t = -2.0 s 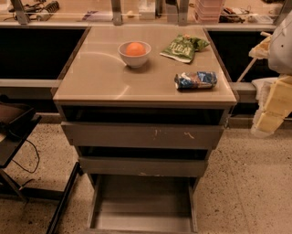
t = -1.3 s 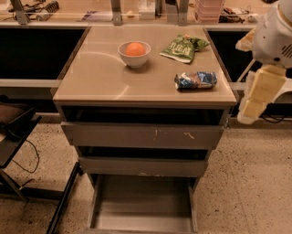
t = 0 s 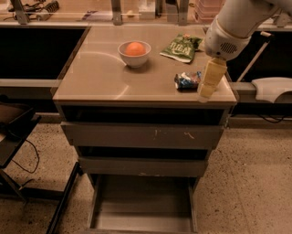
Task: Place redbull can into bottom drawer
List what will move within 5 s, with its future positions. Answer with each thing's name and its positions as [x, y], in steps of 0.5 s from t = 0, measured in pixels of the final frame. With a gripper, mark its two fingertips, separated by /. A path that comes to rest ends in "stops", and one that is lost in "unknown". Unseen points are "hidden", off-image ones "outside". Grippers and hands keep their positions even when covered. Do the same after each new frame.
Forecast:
crushed blue Red Bull can: [196, 80] [196, 80] [196, 80] [196, 80] [196, 80] [196, 80] [196, 80] [201, 78] [206, 75] [210, 73] [213, 70]
robot gripper with yellow fingers: [203, 100]/[200, 48] [199, 98]/[199, 55] [196, 92]/[196, 53] [193, 87]/[193, 52] [191, 90]/[192, 55] [188, 95]/[188, 62] [187, 95]/[188, 67] [190, 90]/[191, 68] [194, 85]/[194, 68] [194, 80]/[197, 65] [190, 76]/[198, 55]

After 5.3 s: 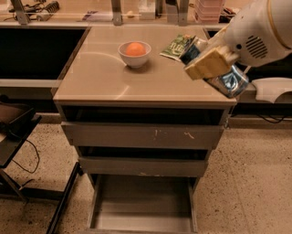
crushed blue Red Bull can: [214, 68] [216, 83] [212, 93] [176, 134] [156, 167] [149, 186] [154, 185] [162, 183] [164, 186] [161, 191] [159, 196]
robot gripper with yellow fingers: [188, 73]/[199, 48] [186, 88]/[198, 62] [183, 97]/[195, 73] [152, 136]/[161, 118] [136, 169]/[144, 154] [131, 188]/[138, 175] [138, 186]/[146, 173] [149, 183]/[158, 169] [152, 186]/[161, 172] [150, 191]/[160, 178] [149, 196]/[158, 183]

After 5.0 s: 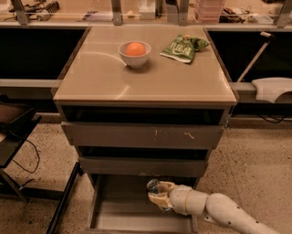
crushed blue Red Bull can: [159, 196] [155, 206] [154, 209] [156, 204] [158, 202] [157, 202] [154, 203] [153, 205] [153, 209] stops
robot gripper with yellow fingers: [149, 196]/[158, 183] [145, 205]/[155, 194] [145, 207]/[154, 197] [148, 202]/[156, 193] [150, 199]/[157, 191] [149, 199]/[156, 192] [145, 202]/[152, 193] [145, 204]/[151, 195] [144, 208]/[151, 200] stops

